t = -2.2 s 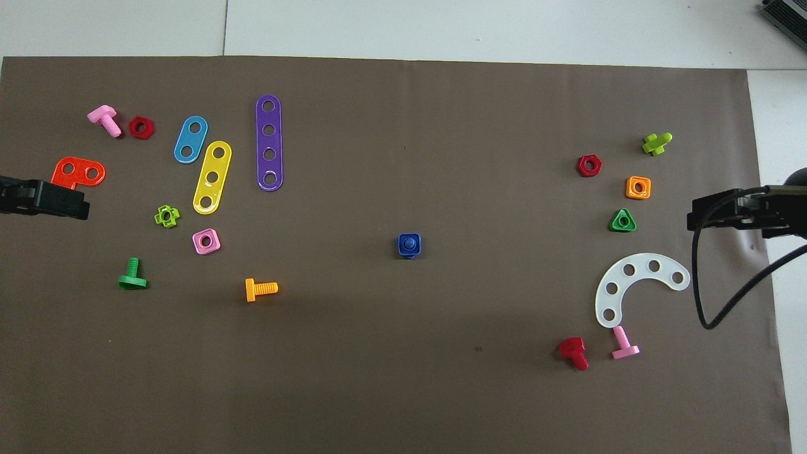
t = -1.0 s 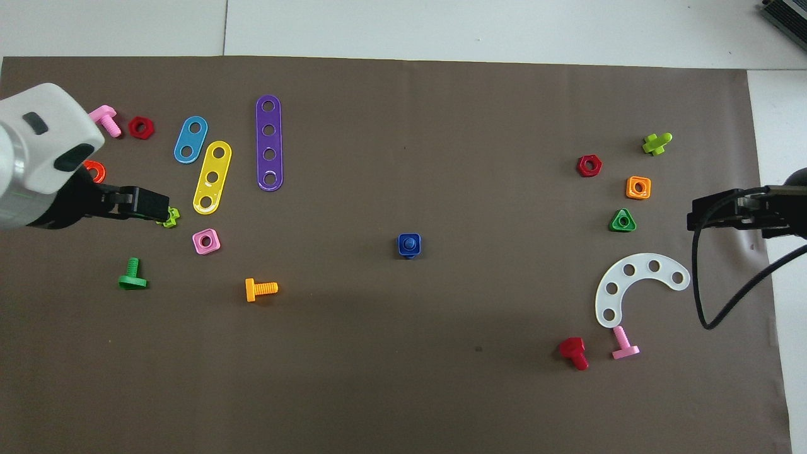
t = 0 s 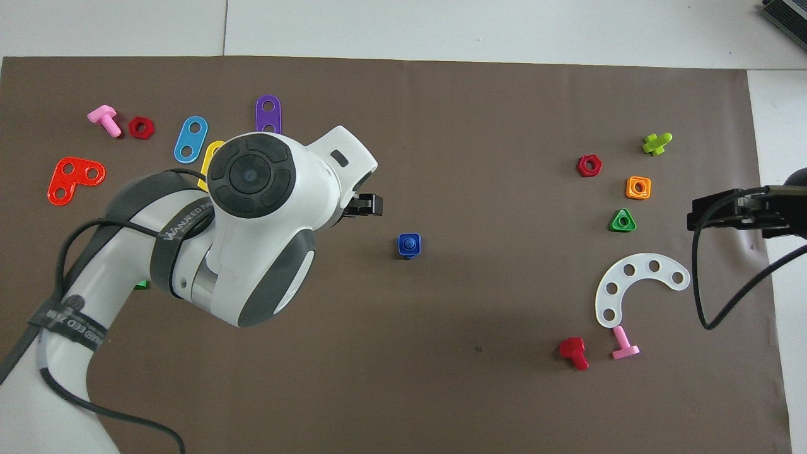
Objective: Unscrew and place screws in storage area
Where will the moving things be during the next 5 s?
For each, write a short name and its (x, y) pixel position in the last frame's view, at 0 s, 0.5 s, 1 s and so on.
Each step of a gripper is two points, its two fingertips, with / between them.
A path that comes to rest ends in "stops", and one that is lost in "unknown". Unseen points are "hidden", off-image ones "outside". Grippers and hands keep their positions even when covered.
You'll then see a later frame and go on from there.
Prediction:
robot's left gripper: (376, 207)/(324, 205) (416, 227)/(370, 224) (432, 236)/(388, 235) (425, 239)/(389, 240) (422, 235)/(389, 237) (422, 234)/(389, 236) (417, 233)/(396, 234) (421, 226)/(400, 228) (421, 221)/(399, 223) (387, 205)/(364, 208) (309, 195)/(287, 197)

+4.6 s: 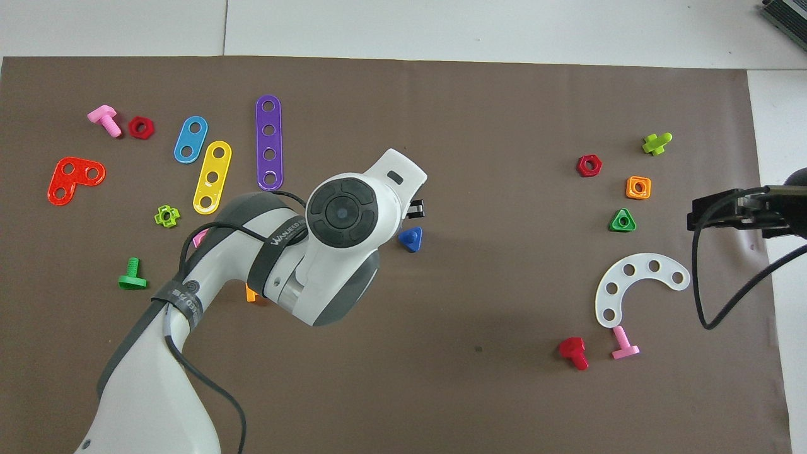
robot's left gripper: (380, 203)/(357, 206) (302, 193)/(280, 195) (277, 208)/(256, 209) (279, 213)/(245, 213) (253, 200)/(206, 199) (157, 183)/(97, 181) (61, 185)/outside (50, 202)/outside stops
robot's right gripper: (766, 228)/(694, 221) (766, 228)/(694, 221) (759, 217)/(688, 214) (675, 209)/(609, 208) (503, 204)/(448, 199) (435, 218)/(387, 213) (430, 228)/(390, 225) (428, 235)/(390, 234) (429, 239)/(399, 238) (424, 238)/(402, 238) (422, 236)/(401, 236)

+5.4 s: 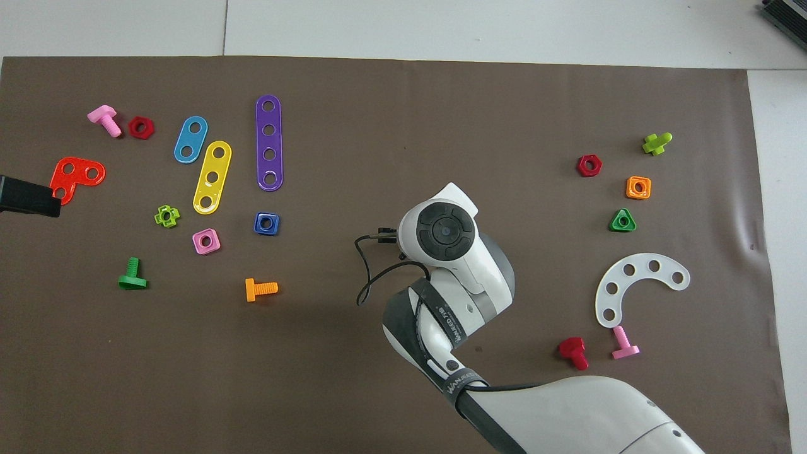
blue triangular-head screw: hidden hidden (490, 202) (565, 194) (577, 210) (587, 226) stops
robot's right gripper: (420, 236)/(403, 236) (420, 230)/(411, 230) (479, 201)/(469, 199) (580, 190)/(570, 189) (599, 213)/(590, 212) (597, 222)/(588, 222) (602, 227)/(580, 226) (636, 204)/(588, 200) (721, 206)/(662, 198) outside/(737, 209) (786, 221)/(714, 211)

